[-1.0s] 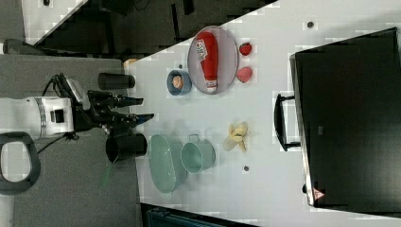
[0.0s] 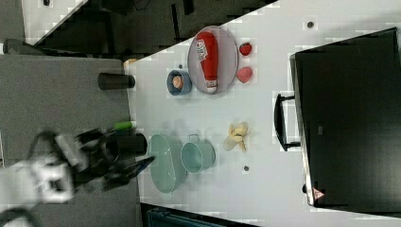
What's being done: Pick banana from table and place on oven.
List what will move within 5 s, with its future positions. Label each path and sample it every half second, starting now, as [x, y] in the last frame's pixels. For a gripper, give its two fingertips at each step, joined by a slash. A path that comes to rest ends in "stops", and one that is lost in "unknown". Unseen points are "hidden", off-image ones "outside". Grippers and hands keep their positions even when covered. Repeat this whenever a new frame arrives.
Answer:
black two-finger gripper: [136, 134]/[155, 157] [170, 129]/[188, 151] [204, 125]/[220, 145] [238, 121]/[253, 139] [236, 128]/[247, 141] [233, 136]/[240, 144] [181, 131]/[186, 139] [151, 135]/[155, 144] [217, 145]/[225, 156] [283, 156]/[294, 168] [311, 142]/[342, 172]

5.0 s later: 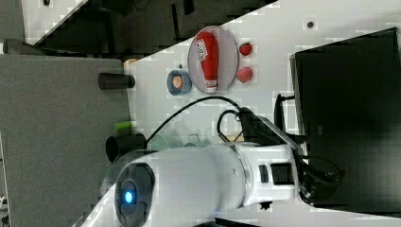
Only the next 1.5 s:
black two-finger gripper: [309, 138]/[343, 172] [251, 127]/[282, 153] [170, 129]/[191, 156] [119, 133]/[134, 162]

